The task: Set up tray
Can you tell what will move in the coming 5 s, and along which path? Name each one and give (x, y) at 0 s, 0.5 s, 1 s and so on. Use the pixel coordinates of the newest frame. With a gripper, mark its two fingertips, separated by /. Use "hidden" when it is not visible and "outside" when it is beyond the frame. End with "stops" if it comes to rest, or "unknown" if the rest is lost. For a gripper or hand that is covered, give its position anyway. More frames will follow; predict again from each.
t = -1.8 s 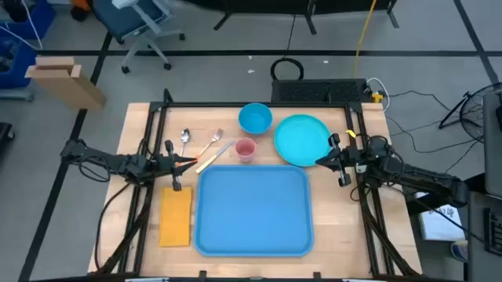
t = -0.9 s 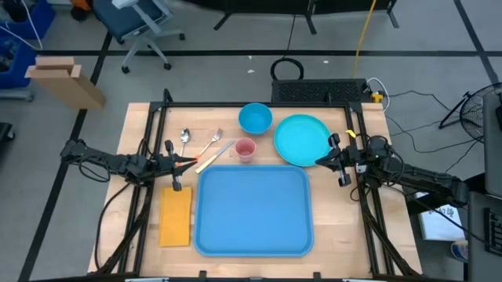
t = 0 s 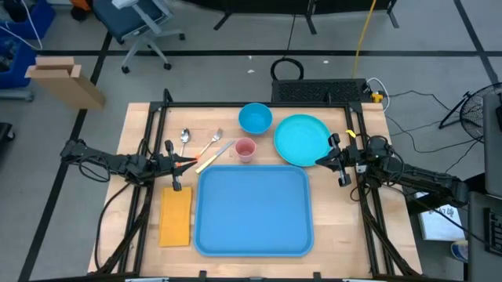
robot's right gripper: (314, 164)/(314, 164) (314, 164)/(314, 164) (314, 164)/(314, 164) (314, 164)/(314, 164) (316, 152)/(316, 152) (316, 125)/(317, 123) (318, 123)/(328, 116) (323, 124)/(334, 119) (317, 129)/(327, 124) (317, 134)/(325, 129) (321, 130)/(322, 130)

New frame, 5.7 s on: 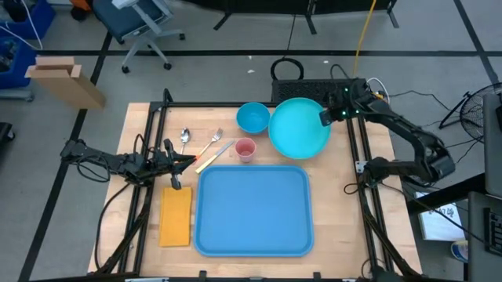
teal plate: (300, 128) (295, 156) (289, 184) (281, 205) (278, 211) stops
robot's right gripper: (321, 115)/(321, 115) (316, 125)/(316, 125) (302, 156)/(302, 156) (289, 176)/(289, 176) (282, 182)/(282, 182) (281, 183)/(281, 183) (282, 183)/(282, 181) (281, 182)/(282, 176) (274, 142)/(277, 137) (271, 120)/(273, 117) (273, 153)/(273, 153)

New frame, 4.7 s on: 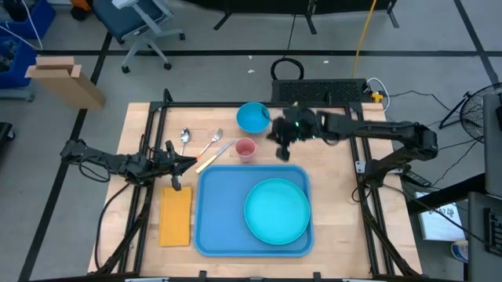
blue bowl: (253, 118) (253, 118) (253, 118) (253, 118) (253, 118) (253, 118) (254, 118) (255, 118) (257, 128) (261, 145) (265, 161)
robot's left gripper: (197, 159)/(198, 161) (192, 142)/(193, 144) (209, 112)/(211, 114) (236, 105)/(239, 109) (244, 94)/(252, 108) (242, 100)/(249, 111) (239, 104)/(246, 115) (247, 106)/(248, 109) (249, 96)/(249, 96) (253, 104)/(253, 104) (268, 138)/(268, 138)
robot's right gripper: (267, 138)/(267, 136) (281, 153)/(281, 152) (288, 155)/(288, 155) (288, 154)/(288, 154) (288, 154)/(288, 154) (287, 153)/(287, 153) (287, 150)/(287, 150) (287, 150)/(287, 149) (287, 149)/(287, 149) (291, 140)/(291, 140) (302, 153)/(302, 153)

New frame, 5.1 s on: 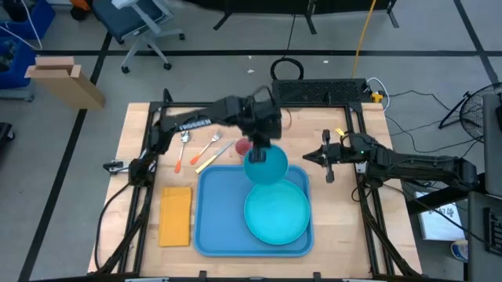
blue bowl: (266, 164) (268, 200) (275, 205) (277, 207) (278, 210) stops
robot's left gripper: (271, 147)/(271, 148) (279, 183)/(279, 183) (281, 183)/(281, 183) (280, 189)/(280, 190) (281, 194)/(281, 194) (285, 191)/(284, 198) (271, 176)/(268, 184) (233, 164)/(233, 164) (216, 161)/(216, 161) (209, 164)/(209, 164) (209, 162)/(209, 162)
robot's right gripper: (303, 156)/(303, 156) (306, 154)/(306, 154) (306, 155)/(306, 155) (306, 155)/(306, 155) (305, 155)/(305, 155) (305, 155)/(305, 155) (305, 157)/(305, 157) (306, 160)/(306, 160) (306, 160)/(306, 160) (305, 160)/(305, 160) (294, 142)/(294, 142)

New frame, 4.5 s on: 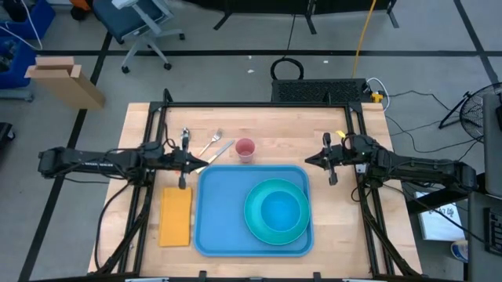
robot's right gripper: (305, 160)/(305, 160) (294, 142)/(294, 142) (268, 154)/(266, 148) (253, 156)/(249, 145) (252, 161)/(247, 152) (249, 160)/(245, 153) (248, 148)/(248, 148) (244, 164)/(244, 164) (240, 197)/(240, 197) (237, 191)/(237, 191) (237, 192)/(237, 192)

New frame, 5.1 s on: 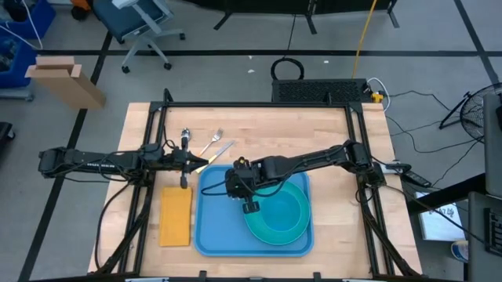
robot's left gripper: (209, 162)/(209, 163) (209, 161)/(209, 163) (209, 162)/(209, 163) (209, 162)/(209, 163) (209, 162)/(209, 164) (209, 162)/(209, 163) (209, 161)/(209, 163) (207, 157)/(207, 159) (187, 170)/(189, 176) (182, 174)/(186, 188) (184, 177)/(189, 189)
robot's right gripper: (237, 192)/(237, 192) (239, 193)/(239, 193) (240, 194)/(240, 190) (239, 196)/(238, 188) (244, 182)/(241, 172) (288, 162)/(288, 162) (306, 167)/(306, 167) (308, 167)/(308, 167) (309, 171)/(309, 171) stops

